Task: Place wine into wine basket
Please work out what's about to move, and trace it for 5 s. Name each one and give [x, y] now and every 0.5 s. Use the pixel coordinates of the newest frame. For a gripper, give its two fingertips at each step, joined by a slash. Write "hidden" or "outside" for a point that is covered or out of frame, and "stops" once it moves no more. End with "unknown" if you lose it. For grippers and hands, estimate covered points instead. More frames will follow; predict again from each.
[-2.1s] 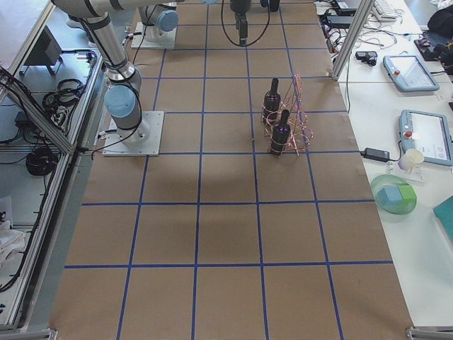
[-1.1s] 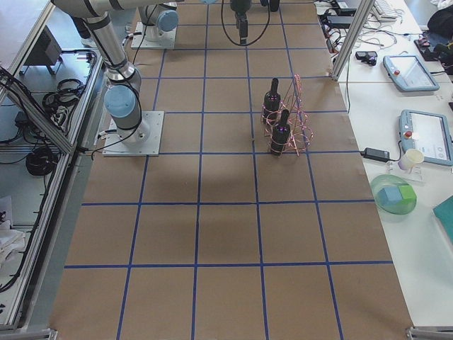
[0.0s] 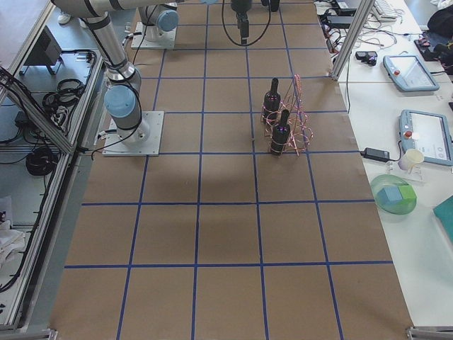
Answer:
dark wine bottle: [274, 3] [274, 3] [274, 3] [273, 3] [271, 4] [266, 5] [259, 6] [254, 14] [249, 22] [245, 31] [245, 32]
robot's left gripper: outside outside outside outside outside outside outside outside [255, 8]/[251, 9] [254, 14]/[249, 14] [254, 18]/[249, 18]

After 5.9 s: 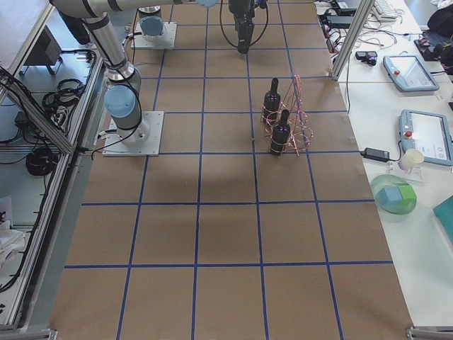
robot's left gripper: [253, 19]/[248, 20] [253, 21]/[248, 21] [253, 22]/[248, 22] [253, 21]/[248, 22] [254, 20]/[249, 20] [254, 21]/[248, 21] [255, 20]/[245, 20] [255, 20]/[245, 19] [252, 21]/[242, 19] [250, 14]/[243, 12] outside

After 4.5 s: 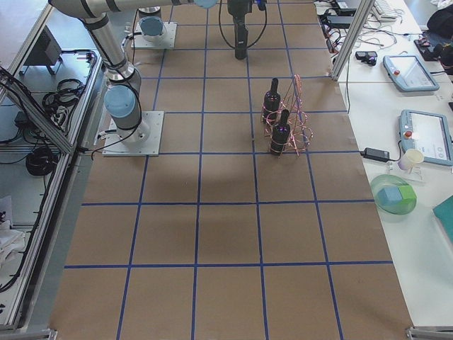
robot's left gripper: [250, 15]/[243, 12] outside outside outside stops
robot's right gripper: [238, 34]/[241, 48] [238, 35]/[241, 49] [241, 33]/[244, 47] [247, 21]/[250, 33] [245, 12]/[246, 23] [240, 7]/[240, 19] [240, 3]/[240, 15] [245, 6]/[245, 18] [245, 11]/[246, 23] [245, 15]/[246, 25] [245, 18]/[246, 25]

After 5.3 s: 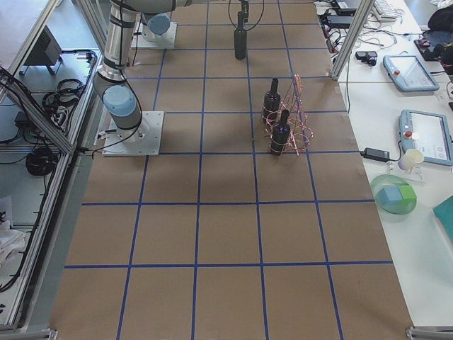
dark wine bottle: [241, 40] [241, 40] [241, 40] [241, 40] [241, 39] [241, 38] [240, 36] [240, 38] [240, 43] [241, 50] [243, 61]
robot's right gripper: [246, 20]/[246, 23] [246, 21]/[246, 21] [246, 17]/[247, 23] [245, 16]/[245, 25] [243, 17]/[243, 25] [242, 20]/[243, 24] [242, 17]/[242, 21] [240, 15]/[241, 20] [241, 21]/[243, 25] [243, 23]/[245, 28] [243, 29]/[246, 34]

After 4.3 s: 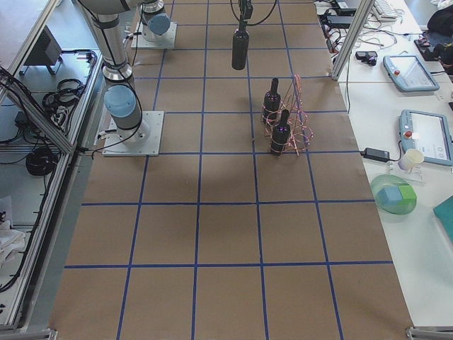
dark wine bottle: [241, 47] [243, 57] [245, 68] [249, 76] [257, 83] [265, 90] [275, 95] [282, 98] [285, 100] stops
robot's right gripper: [242, 22]/[244, 26] [243, 26]/[245, 31] [245, 36]/[248, 41] [247, 51]/[251, 56] [259, 60]/[263, 65] [271, 67]/[276, 73] [279, 70]/[283, 75] [284, 73]/[289, 78] [289, 76]/[293, 81] [286, 80]/[291, 85] [281, 82]/[285, 86]

